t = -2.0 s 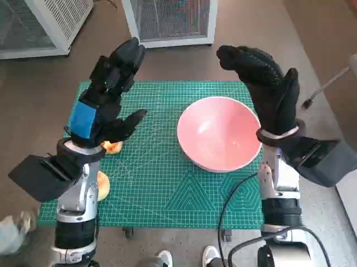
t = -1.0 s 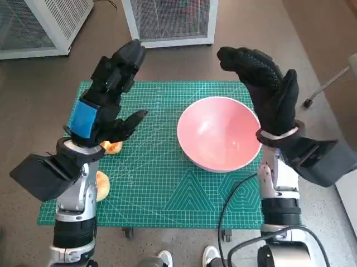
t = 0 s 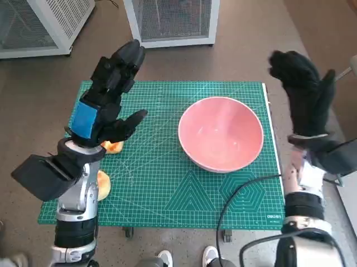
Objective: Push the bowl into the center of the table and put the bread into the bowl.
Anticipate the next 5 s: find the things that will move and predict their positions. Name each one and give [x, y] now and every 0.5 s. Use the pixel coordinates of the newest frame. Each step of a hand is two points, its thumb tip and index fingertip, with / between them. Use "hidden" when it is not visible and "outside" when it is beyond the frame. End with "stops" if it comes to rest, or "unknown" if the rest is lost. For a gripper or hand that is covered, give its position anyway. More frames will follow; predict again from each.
pink bowl: [219, 134] [219, 134] [219, 134] [217, 135] [207, 137] [191, 140] [180, 142] [177, 142] stops
hand on the left: [146, 112]/[136, 42] [146, 112]/[136, 42] [146, 111]/[135, 42] [145, 112]/[134, 43] [142, 114]/[130, 45] [138, 115]/[126, 47] [135, 118]/[120, 50] [132, 119]/[117, 51] [130, 118]/[115, 50] [126, 116]/[110, 46] [104, 124]/[93, 47]
hand on the right: [332, 72]/[273, 56] [320, 81]/[273, 71] [309, 90]/[273, 85] [286, 98]/[259, 98] [266, 98]/[242, 99] [249, 91]/[225, 93] [237, 89]/[214, 91] [243, 80]/[217, 82] [262, 55]/[226, 48] [270, 59]/[209, 45] [272, 68]/[203, 52]

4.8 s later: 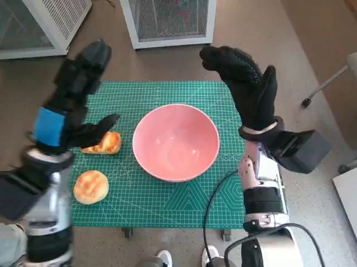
oblong ridged bread: [101, 141] [101, 141] [101, 141] [101, 141] [101, 141] [101, 141] hidden hidden hidden [102, 142] [102, 127]
hand on the left: [118, 116]/[100, 41] [84, 136]/[81, 57] [80, 153]/[87, 83] [85, 153]/[95, 93] [90, 153]/[102, 103] [98, 153]/[111, 108] [106, 153]/[118, 113] [109, 153]/[118, 119] [109, 152]/[116, 123] [109, 151]/[114, 127] [108, 137]/[114, 112]
hand on the right: [271, 67]/[203, 51] [273, 70]/[204, 53] [270, 72]/[201, 56] [272, 72]/[203, 55] [273, 72]/[205, 55] [274, 72]/[206, 55] [276, 73]/[208, 56] [278, 75]/[209, 57] [280, 76]/[210, 58] [282, 77]/[211, 58] [283, 77]/[211, 58]

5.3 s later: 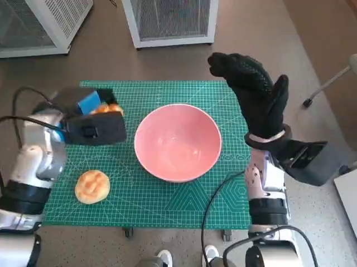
oblong ridged bread: [103, 115] [125, 106] [151, 117] [165, 126] [175, 134] [185, 141] [180, 143] [173, 144] stops
hand on the left: [107, 126]/[114, 100] [123, 119]/[142, 89] [145, 129]/[170, 100] [147, 135]/[176, 101] [143, 138]/[176, 97] [139, 141]/[176, 94] [112, 151]/[140, 94] [82, 166]/[102, 101] [72, 193]/[94, 130] [75, 208]/[100, 149] [83, 213]/[110, 159]
hand on the right: [284, 77]/[211, 58] [283, 78]/[211, 59] [282, 77]/[211, 59] [283, 78]/[212, 60] [284, 79]/[212, 60] [284, 79]/[212, 60] [284, 80]/[213, 62] [284, 81]/[212, 64] stops

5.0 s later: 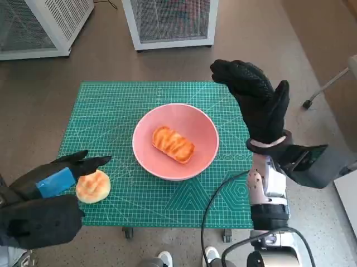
round bread bun: [93, 186] [93, 186] [93, 186] [93, 185] [94, 183] [94, 180] [92, 168] [98, 142] [133, 131] [175, 125] [181, 126]
hand on the left: [83, 213]/[110, 159] [87, 208]/[111, 161] [91, 203]/[108, 161] [93, 199]/[107, 162] [94, 196]/[106, 163] [95, 193]/[106, 164] [90, 180]/[106, 153] [92, 156]/[111, 125] [124, 144]/[147, 114] [163, 136]/[191, 108] [166, 134]/[188, 95]

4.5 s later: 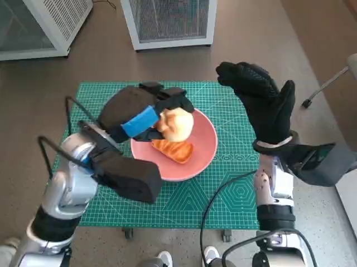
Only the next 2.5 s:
round bread bun: [175, 125] [181, 126] [187, 126] [192, 127] stops
hand on the left: [163, 136]/[191, 108] [166, 134]/[188, 95] [168, 132]/[186, 82] [170, 130]/[183, 68] [146, 101]/[130, 27] [136, 96]/[117, 18]
hand on the right: [290, 82]/[220, 67] [291, 82]/[220, 67] [291, 82]/[220, 66] [292, 81]/[220, 66] [297, 76]/[221, 59] [305, 68]/[224, 50]

